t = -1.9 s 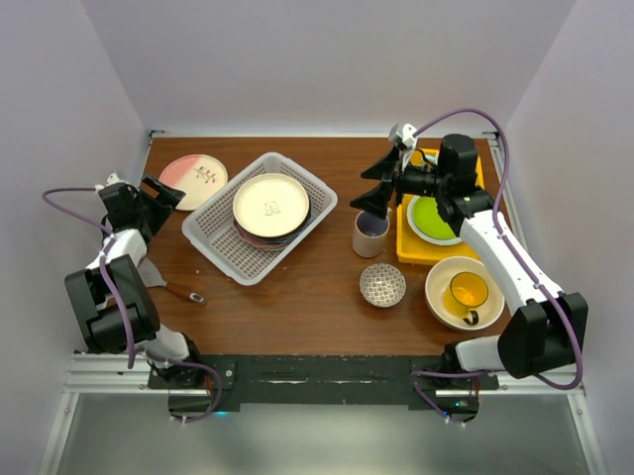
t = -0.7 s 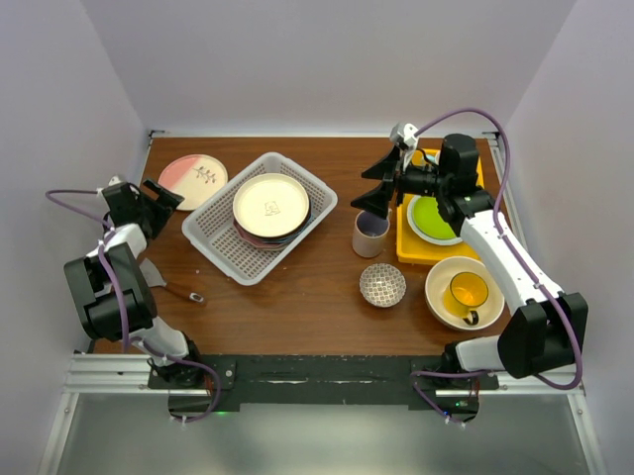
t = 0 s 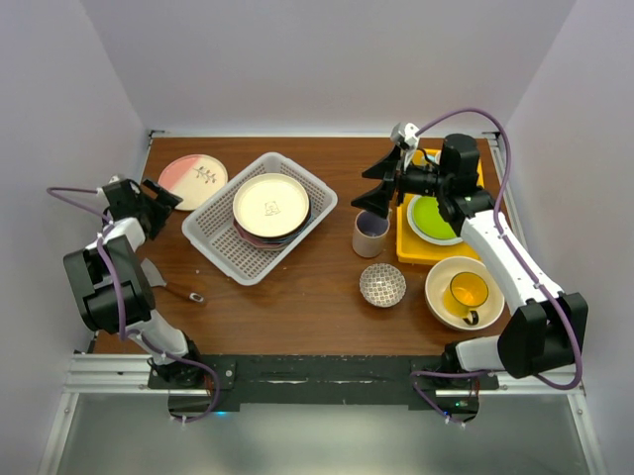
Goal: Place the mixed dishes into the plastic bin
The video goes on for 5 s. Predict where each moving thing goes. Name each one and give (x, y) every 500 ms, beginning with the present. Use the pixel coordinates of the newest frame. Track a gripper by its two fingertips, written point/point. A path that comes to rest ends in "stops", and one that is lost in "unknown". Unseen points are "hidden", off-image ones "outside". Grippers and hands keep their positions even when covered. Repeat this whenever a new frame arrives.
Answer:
robot's left gripper: (163, 223)/(179, 200) (163, 224)/(179, 201) (164, 225)/(179, 202) (173, 218)/(181, 204) (175, 212)/(177, 207) (175, 208)/(175, 208) (174, 201)/(174, 201) (173, 196)/(173, 196) (172, 191)/(172, 190) (170, 190)/(170, 190) (164, 172)/(164, 172)

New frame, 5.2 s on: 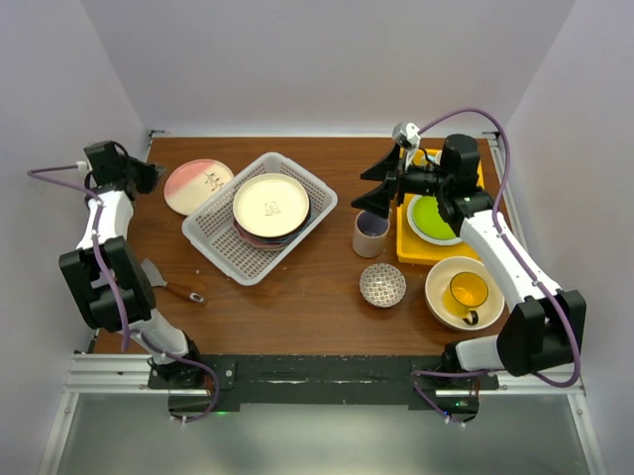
white perforated plastic bin: (260, 218) (260, 218) (260, 218) (262, 219) (265, 221) (271, 223) (281, 226) (287, 229) stops
cream plate with small drawing: (270, 205) (270, 205) (270, 205) (272, 205) (276, 206) (281, 208) (288, 211) (293, 213) stops
stack of dark and mauve plates: (272, 215) (272, 215) (272, 215) (274, 216) (277, 217) (282, 219) (289, 221) (294, 223) stops
robot's left gripper: (163, 170)/(163, 170) (166, 189)/(166, 189) (171, 209)/(172, 208) (175, 215)/(175, 215) (185, 220)/(185, 220) (210, 228)/(210, 227) (234, 235)/(234, 235) (206, 225)/(216, 218) (176, 226)/(197, 206) (171, 225)/(190, 205) (172, 221)/(184, 206)
robot's right gripper: (352, 202)/(360, 176) (352, 202)/(360, 176) (351, 204)/(359, 178) (351, 204)/(359, 178) (351, 204)/(359, 178) (351, 204)/(359, 178) (351, 204)/(359, 178) (351, 204)/(359, 178) (345, 209)/(353, 183) (304, 219)/(309, 187) (276, 237)/(279, 204)

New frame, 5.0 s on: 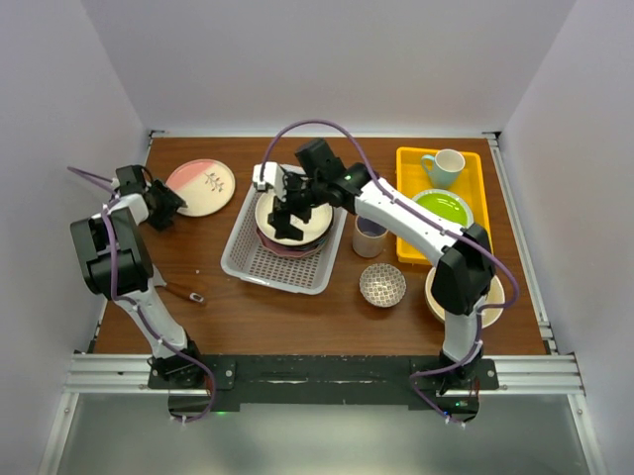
pink and cream plate with twig pattern: (200, 188) (202, 190) (201, 200) (197, 215) (200, 224) (193, 223) (190, 221) (188, 218) (186, 196) (199, 184) (228, 181)
robot's left gripper: (172, 221)/(184, 206) (177, 210)/(177, 210) (174, 225)/(174, 225) (167, 236)/(167, 235) (170, 242)/(170, 242) (163, 241)/(163, 241) (136, 229)/(149, 204) (124, 216)/(138, 189) (126, 218)/(138, 191) (131, 211)/(141, 183) (143, 207)/(153, 181)
robot's right gripper: (276, 237)/(278, 204) (236, 244)/(236, 207) (198, 246)/(199, 212) (190, 259)/(188, 228) (185, 254)/(183, 237) (178, 245)/(178, 241) (182, 245)/(181, 242) (174, 238)/(174, 234) (169, 215)/(170, 211) (175, 201)/(175, 196) (194, 186)/(194, 181)

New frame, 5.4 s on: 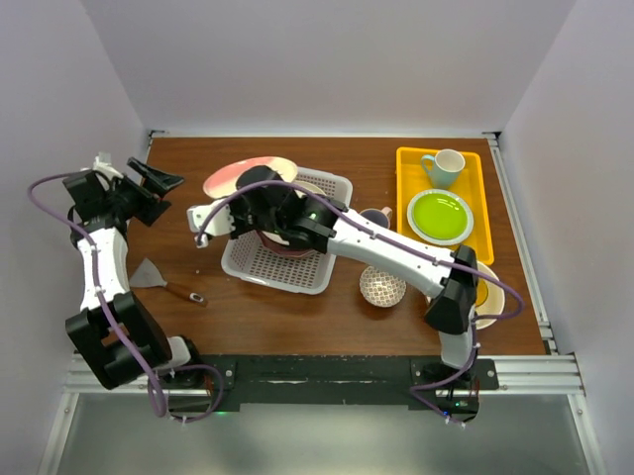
pink and cream plate with twig pattern: (251, 179) (286, 180) (304, 188) (305, 198) (305, 205) (304, 203) (303, 211) stops
robot's left gripper: (170, 202)/(183, 179) (195, 210)/(216, 196) (198, 232)/(221, 219) stops
robot's right gripper: (236, 199)/(236, 194) (280, 190)/(279, 186) (288, 206)/(288, 202) (291, 215)/(290, 211) (291, 220)/(290, 215) (287, 217)/(287, 212) (290, 228)/(289, 224) (287, 244)/(286, 231) (284, 253)/(283, 221) (281, 239)/(284, 204) (285, 245)/(286, 210)

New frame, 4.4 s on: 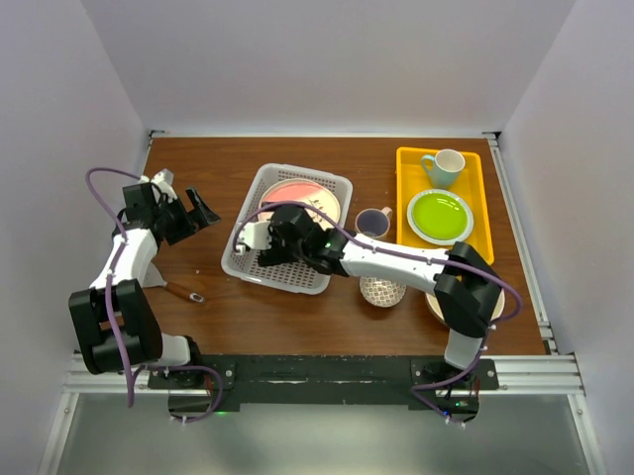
robot's left gripper: (194, 231)/(219, 218) (194, 231)/(219, 218) (193, 230)/(218, 218) (193, 230)/(218, 217) (192, 228)/(217, 216) (184, 224)/(212, 212) (174, 205)/(204, 196) (192, 191)/(218, 188) (256, 202)/(280, 207) (316, 211)/(346, 226) (329, 215)/(360, 234)
robot's right gripper: (281, 241)/(283, 206) (284, 244)/(286, 208) (290, 253)/(290, 216) (301, 252)/(303, 212) (325, 231)/(332, 191) (353, 224)/(366, 188) (368, 223)/(383, 190) (374, 218)/(393, 189) (383, 201)/(411, 182) (399, 191)/(430, 178) (401, 189)/(432, 179)

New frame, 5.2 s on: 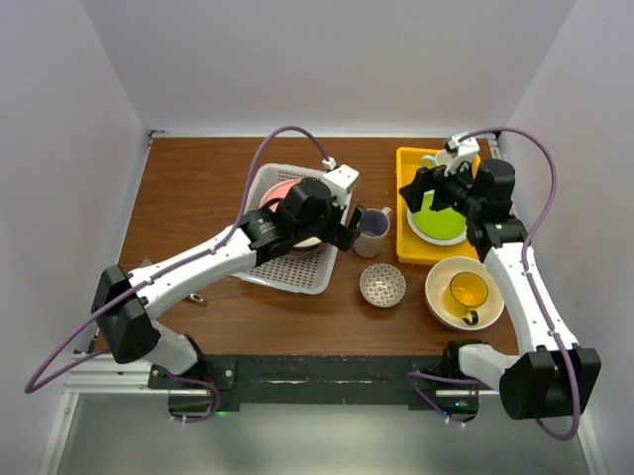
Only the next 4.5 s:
robot's left gripper: (329, 213)/(359, 233) (333, 209)/(363, 231) (335, 209)/(364, 231) (335, 209)/(363, 231) (335, 209)/(364, 232) (337, 209)/(365, 233) (339, 209)/(367, 233) (350, 205)/(377, 228) (358, 207)/(374, 222) (360, 208)/(370, 218)

